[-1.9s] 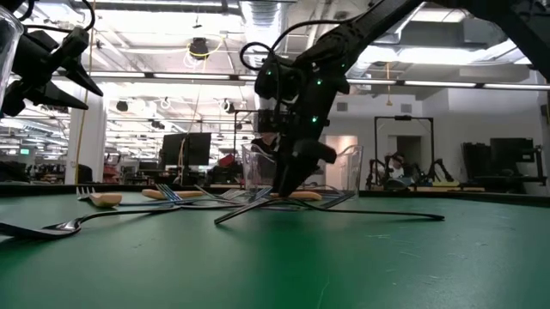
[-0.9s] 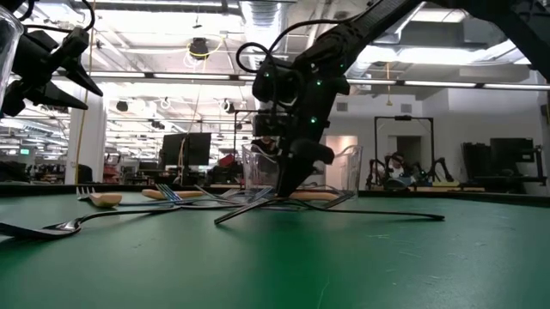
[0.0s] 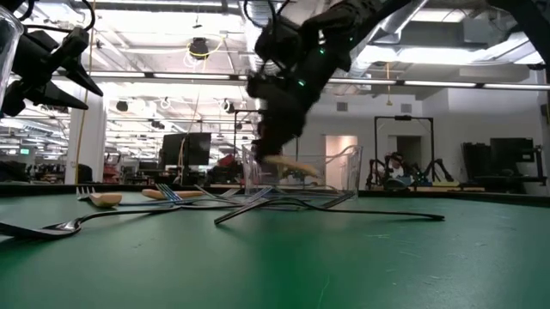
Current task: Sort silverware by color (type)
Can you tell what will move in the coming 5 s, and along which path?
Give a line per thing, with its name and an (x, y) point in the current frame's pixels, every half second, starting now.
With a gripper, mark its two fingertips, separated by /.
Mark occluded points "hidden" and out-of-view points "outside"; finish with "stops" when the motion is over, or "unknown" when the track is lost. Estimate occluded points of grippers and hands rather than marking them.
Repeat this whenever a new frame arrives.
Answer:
wooden-handled fork: (278, 161) (216, 79) (180, 30) hidden hidden hidden hidden hidden hidden hidden hidden
robot's right gripper: (254, 160)/(255, 160) (196, 83)/(198, 86) outside outside outside outside outside outside outside outside outside

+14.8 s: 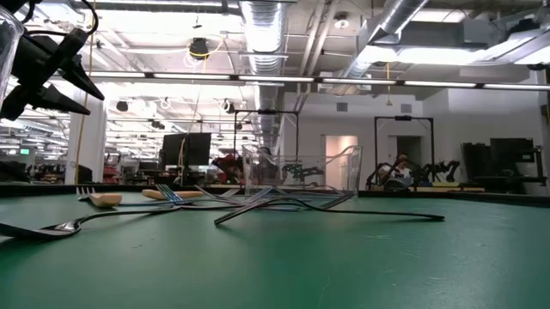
robot's right gripper: outside outside outside outside (289, 28)/(293, 51) (295, 38)/(302, 57) (262, 70)/(272, 86) (209, 70)/(220, 84) (214, 111)/(226, 119) (215, 148)/(227, 154) (224, 185)/(236, 187)

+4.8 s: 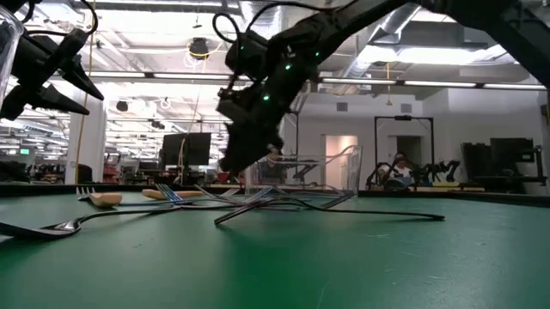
robot's right gripper: (220, 171)/(232, 174) (228, 197)/(240, 197) (227, 201)/(235, 202) (219, 165)/(225, 169) (207, 148)/(211, 153) (204, 149)/(204, 150) (222, 177)/(220, 174) (210, 183)/(211, 179) (215, 188)/(216, 185) (213, 192)/(215, 189) (213, 206)/(217, 204)

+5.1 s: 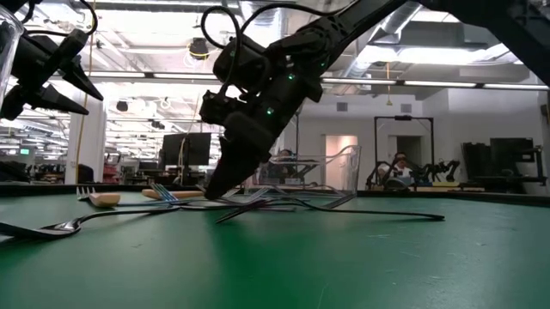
wooden-handled fork: (98, 197) (97, 197) (97, 197) (97, 197) (96, 197) (91, 198) (86, 198) stops
blue metal fork: (214, 203) (216, 203) (216, 203) (216, 203) (216, 203) (220, 203) (223, 203) stops
robot's right gripper: (212, 204)/(215, 204) (197, 167)/(199, 168) (213, 188)/(212, 187) (209, 187)/(208, 185) (208, 188)/(206, 186) (210, 200)/(208, 194) (201, 168)/(203, 165) (213, 191)/(210, 187) (221, 202)/(218, 198) stops

